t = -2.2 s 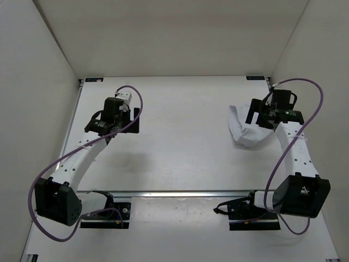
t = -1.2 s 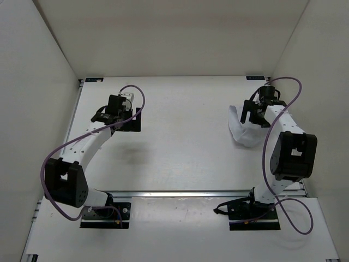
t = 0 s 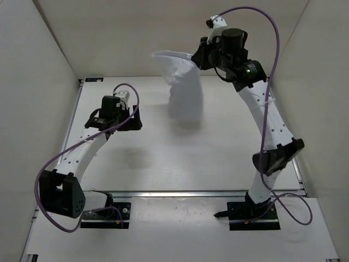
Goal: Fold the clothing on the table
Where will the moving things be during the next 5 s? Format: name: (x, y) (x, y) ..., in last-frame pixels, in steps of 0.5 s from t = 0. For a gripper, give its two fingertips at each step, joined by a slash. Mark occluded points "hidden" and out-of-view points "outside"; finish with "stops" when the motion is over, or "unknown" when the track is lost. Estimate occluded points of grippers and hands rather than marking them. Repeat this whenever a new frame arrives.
white cloth garment: (183, 85) (191, 150) (191, 151) (190, 151) (182, 147) (176, 142) (176, 142) (176, 142) (172, 143) (171, 135) (179, 114)
robot's left gripper: (125, 125)/(141, 124) (125, 124)/(141, 124) (157, 148)/(169, 150) (168, 157)/(178, 156) (164, 150)/(175, 149) (166, 145)/(179, 144) (166, 144)/(179, 144) (158, 141)/(171, 140) (155, 141)/(168, 140) (153, 141)/(166, 139) (144, 136)/(157, 134)
robot's right gripper: (194, 58)/(195, 58) (214, 133)/(223, 136) (225, 127)/(241, 132) (218, 144)/(225, 146) (196, 128)/(197, 128) (205, 133)/(216, 136) (202, 138)/(210, 139) (197, 136)/(204, 137) (196, 139)/(199, 140) (192, 133)/(193, 133) (187, 93)/(188, 93)

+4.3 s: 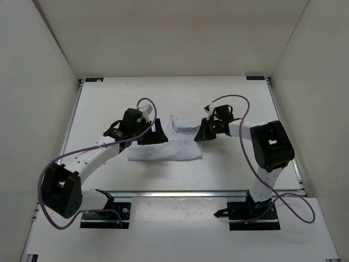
white cloth garment: (168, 143) (176, 122) (183, 101) (181, 112) (178, 136) (180, 142) (180, 142) (180, 142) (176, 143) (169, 145) (170, 148)
robot's left gripper: (154, 140)/(167, 139) (150, 140)/(163, 138) (131, 126)/(145, 122) (130, 127)/(144, 123) (134, 132)/(148, 128) (146, 157)/(159, 153) (146, 156)/(158, 152) (146, 155)/(158, 151) (146, 156)/(158, 153) (139, 163)/(152, 159) (134, 168)/(144, 165)
robot's right gripper: (194, 139)/(195, 139) (189, 115)/(190, 115) (185, 52)/(186, 52) (185, 114)/(186, 114) (179, 158)/(186, 155) (223, 134)/(234, 137) (216, 148)/(226, 149) (218, 147)/(226, 148) (217, 146)/(218, 146) (202, 162)/(203, 162) (202, 167)/(204, 167)

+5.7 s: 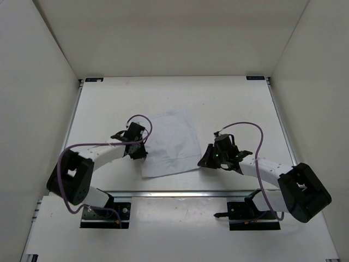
white cloth garment: (170, 144) (174, 132) (176, 127) (173, 128) (172, 128) (175, 122) (183, 107) (180, 130) (177, 141) (175, 124) (177, 126)
robot's left gripper: (143, 156)/(145, 156) (147, 134)/(157, 132) (141, 147)/(152, 145) (139, 157)/(147, 154) (142, 156)/(146, 155) (146, 150)/(146, 150) (156, 89)/(156, 89) (149, 124)/(149, 124) (144, 157)/(144, 157) (147, 123)/(147, 123) (148, 94)/(148, 94)
robot's right gripper: (199, 163)/(200, 164) (199, 152)/(200, 152) (202, 147)/(203, 147) (200, 149)/(201, 150) (198, 151)/(199, 152) (202, 149)/(203, 150) (215, 81)/(217, 82) (217, 136)/(219, 136) (211, 164)/(212, 164) (204, 121)/(206, 121) (217, 89)/(218, 88)

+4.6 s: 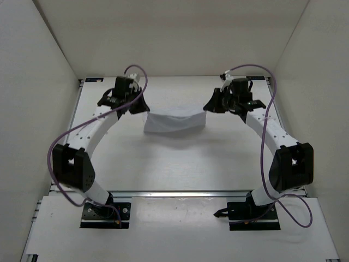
white cloth garment: (175, 119) (178, 128) (176, 133) (173, 120) (172, 113) (173, 124) (173, 134) (171, 136) (169, 138) (167, 138) (165, 134)
robot's left gripper: (148, 109)/(148, 109) (147, 109)/(147, 109) (145, 154)/(145, 154) (145, 119)/(145, 119) (146, 117)/(146, 117) (147, 90)/(147, 90) (142, 151)/(142, 151) (130, 138)/(141, 136) (159, 133)/(159, 133) (158, 131)/(158, 131) (159, 134)/(159, 134)
robot's right gripper: (205, 108)/(206, 108) (216, 105)/(217, 105) (210, 156)/(211, 156) (199, 107)/(201, 107) (200, 102)/(201, 102) (207, 96)/(209, 96) (208, 152)/(210, 152) (204, 153)/(205, 153) (197, 143)/(198, 143) (193, 134)/(194, 134) (183, 111)/(184, 110)

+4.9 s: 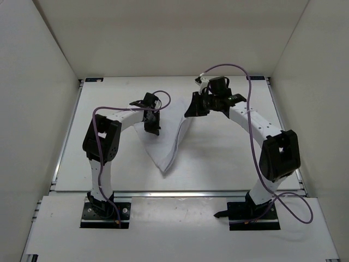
robot's left gripper: (158, 134)/(158, 134) (160, 135)/(160, 135) (158, 140)/(158, 140) (148, 148)/(148, 148) (150, 149)/(150, 149) (150, 149)/(150, 149) (150, 149)/(150, 149) (144, 143)/(144, 143) (141, 141)/(141, 141) (135, 136)/(135, 136) (136, 137)/(136, 137)
robot's right gripper: (185, 115)/(186, 115) (170, 99)/(171, 99) (167, 101)/(168, 101) (172, 105)/(173, 105) (181, 106)/(191, 105) (184, 120)/(195, 118) (194, 118)/(206, 117) (197, 122)/(208, 122) (200, 133)/(211, 135) (200, 137)/(208, 139) (203, 136)/(204, 136)

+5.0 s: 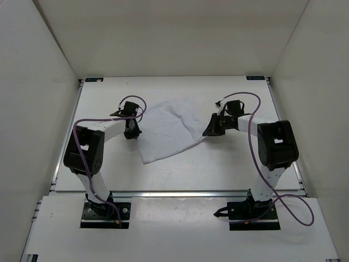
white cloth garment: (169, 130) (171, 128) (170, 134) (169, 139) (168, 145) (167, 147) (166, 148) (166, 148) (166, 148) (167, 151) (169, 156)
robot's left gripper: (136, 137)/(136, 137) (152, 133)/(152, 133) (157, 133)/(157, 133) (157, 134)/(157, 134) (157, 134)/(157, 134) (155, 135)/(155, 135) (144, 133)/(145, 133) (143, 149)/(143, 149) (143, 155)/(143, 155) (141, 155)/(141, 155) (143, 143)/(143, 143)
robot's right gripper: (203, 134)/(204, 135) (186, 120)/(187, 120) (162, 147)/(163, 146) (153, 140)/(153, 139) (147, 145)/(148, 145) (142, 146)/(147, 143) (169, 121)/(180, 117) (185, 127)/(195, 125) (184, 127)/(189, 125) (191, 133)/(192, 133) (193, 149)/(203, 147)

